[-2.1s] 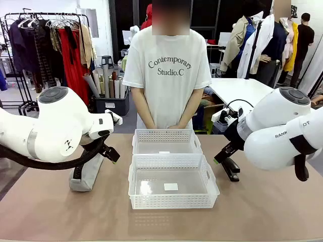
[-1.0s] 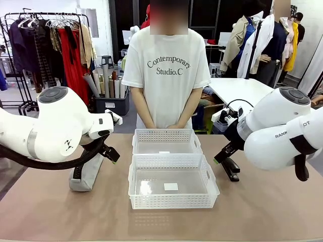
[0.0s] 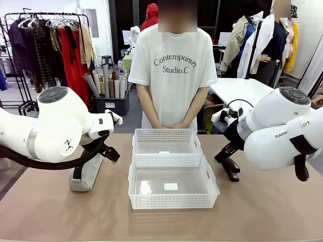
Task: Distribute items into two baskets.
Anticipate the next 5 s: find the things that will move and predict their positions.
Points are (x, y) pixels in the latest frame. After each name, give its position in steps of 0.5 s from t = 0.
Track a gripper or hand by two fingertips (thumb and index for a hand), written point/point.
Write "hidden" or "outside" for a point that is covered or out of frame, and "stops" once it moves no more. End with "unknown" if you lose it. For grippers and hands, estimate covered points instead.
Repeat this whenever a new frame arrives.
hand on the left: (171, 129)/(171, 138) (175, 128)/(176, 137) (178, 127)/(178, 136) (176, 127)/(176, 137) (174, 128)/(174, 137) (173, 129)/(173, 138) (161, 136)/(159, 144) (154, 138)/(151, 146) (152, 139)/(149, 147) stops
hand on the right: (169, 127)/(168, 137) (173, 126)/(172, 136) (176, 125)/(175, 135) (174, 126)/(173, 135) (173, 127)/(172, 136) (174, 128)/(173, 137) (192, 136)/(192, 145) (196, 136)/(198, 146) stops
robot's left gripper: (116, 162)/(99, 152) (118, 162)/(101, 152) (128, 144)/(109, 141) (130, 124)/(114, 130) (130, 125)/(114, 131) (134, 119)/(120, 130) (129, 81)/(123, 105) (120, 57)/(117, 85) (115, 49)/(115, 79) (111, 42)/(113, 73) (103, 28)/(106, 61)
robot's right gripper: (230, 150)/(215, 161) (224, 150)/(209, 159) (219, 143)/(204, 145) (219, 133)/(207, 124) (218, 134)/(207, 124) (210, 125)/(201, 108) (206, 93)/(203, 69) (215, 76)/(216, 49) (220, 71)/(221, 45) (220, 68)/(223, 41) (229, 49)/(235, 17)

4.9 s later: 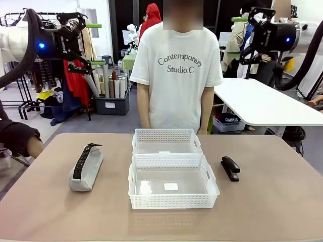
hand on the left: (151, 138)/(148, 147) (151, 138)/(148, 147) (159, 128)/(156, 132) (148, 98)/(146, 103) (110, 111)/(98, 111) (113, 124)/(99, 132) (114, 122)/(101, 131) (114, 122)/(101, 131) (114, 121)/(102, 131) stops
hand on the right: (196, 136)/(198, 146) (196, 136)/(198, 146) (197, 136)/(199, 146) (198, 136)/(200, 146) (201, 137)/(203, 146) (203, 137)/(205, 147) (203, 137)/(205, 147) (201, 137)/(203, 146) stops
robot's left gripper: (102, 28)/(105, 61) (106, 30)/(108, 63) (106, 31)/(108, 63) (106, 31)/(108, 63) (106, 31)/(108, 63) (106, 31)/(108, 63) (106, 31)/(108, 63) (106, 31)/(108, 63) (104, 38)/(103, 69) (104, 81)/(84, 99) (93, 114)/(68, 116)

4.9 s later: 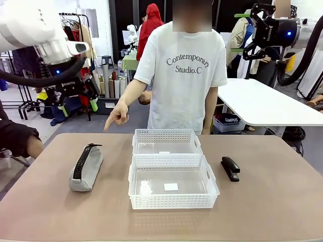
grey pencil case with black zipper: (87, 168) (87, 168) (87, 168) (87, 168) (87, 168) (87, 168) (86, 168) (85, 166) (83, 159) (79, 145) (76, 116)
hand on the left: (117, 120)/(104, 131) (116, 121)/(103, 132) (114, 121)/(101, 130) (115, 121)/(104, 132) (116, 122)/(104, 133) (116, 123)/(104, 134) (116, 124)/(104, 135) (116, 121)/(105, 132) (135, 111)/(129, 117) (153, 119)/(150, 122) (152, 131)/(149, 137)
robot's left gripper: (95, 110)/(69, 115) (99, 117)/(75, 117) (97, 119)/(72, 119) (95, 137)/(70, 136) (96, 154)/(72, 154) (96, 162)/(73, 162) (91, 162)/(78, 162) (85, 161)/(83, 161) (85, 153)/(82, 153) (80, 139)/(77, 138) (78, 106)/(75, 106)

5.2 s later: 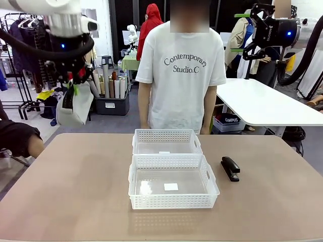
grey pencil case with black zipper: (75, 102) (75, 87) (75, 82) (75, 83) (75, 83) (75, 83) (75, 83) (85, 84) (115, 82) (140, 84) (153, 88)
hand on the left: (150, 135)/(147, 143) (148, 135)/(145, 143) (147, 133)/(144, 141) (152, 127)/(148, 134) (160, 119)/(154, 125) (160, 135)/(157, 149) (160, 134)/(157, 148) (156, 134)/(153, 149) stops
robot's left gripper: (76, 94)/(72, 94) (75, 73)/(72, 73) (76, 72)/(73, 71) (76, 72)/(73, 71) (76, 72)/(73, 71) (76, 72)/(73, 71) (76, 72)/(73, 71) (82, 73)/(79, 72) (116, 70)/(114, 69) (146, 78)/(145, 77) (150, 79)/(148, 78)

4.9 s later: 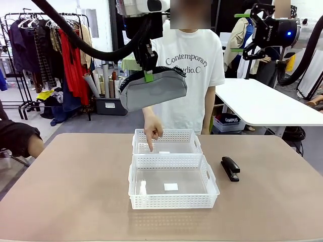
grey pencil case with black zipper: (153, 88) (157, 94) (169, 108) (176, 116) (178, 118) (178, 118) (178, 118) (178, 118) (178, 118) (178, 130) (176, 145)
hand on the left: (154, 137)/(151, 151) (152, 124)/(150, 134) (149, 115)/(147, 123) (151, 123)/(148, 131) (149, 129)/(147, 138) (147, 133)/(144, 141) (149, 133)/(145, 141) (150, 133)/(147, 142) (149, 133)/(146, 142) (145, 133)/(142, 142) (143, 133)/(140, 142)
hand on the right: (200, 137)/(201, 146) (200, 120)/(203, 128) (204, 102)/(209, 103) (211, 106)/(219, 100) (212, 106)/(221, 100) (208, 111)/(217, 108) (200, 122)/(204, 127) (192, 132)/(191, 147) (192, 134)/(190, 151) (190, 134)/(188, 150) (188, 134)/(186, 150)
robot's left gripper: (150, 80)/(149, 78) (151, 82)/(150, 81) (169, 101)/(168, 99) (175, 110)/(175, 108) (176, 111)/(175, 109) (176, 110)/(175, 109) (176, 110)/(175, 109) (176, 110)/(175, 109) (176, 110)/(175, 109) (176, 117)/(175, 115) (174, 141)/(174, 140)

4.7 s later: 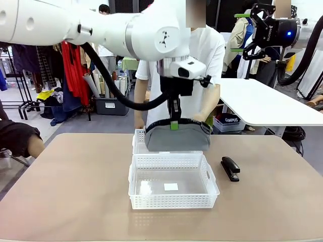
grey pencil case with black zipper: (178, 136) (174, 151) (170, 166) (169, 175) (169, 178) stops
hand on the left: (143, 133)/(140, 142) (143, 134)/(140, 142) (143, 134)/(140, 142) (143, 134)/(140, 142) (143, 134)/(140, 142) (145, 135)/(142, 143) (147, 135)/(144, 143) (149, 136)/(146, 144) stops
hand on the right: (189, 134)/(187, 150) (188, 134)/(186, 150) (187, 134)/(186, 150) (187, 134)/(186, 150) (190, 131)/(188, 145) (194, 131)/(193, 143) (197, 135)/(198, 145) (199, 137)/(200, 146) stops
robot's left gripper: (176, 127)/(175, 125) (172, 147)/(172, 146) (168, 158)/(168, 157) (168, 167)/(168, 165) (168, 170)/(167, 167) (169, 172)/(167, 161) (170, 170)/(166, 154) (169, 168)/(165, 153) (169, 169)/(165, 154) (169, 169)/(166, 154) (170, 148)/(163, 137)

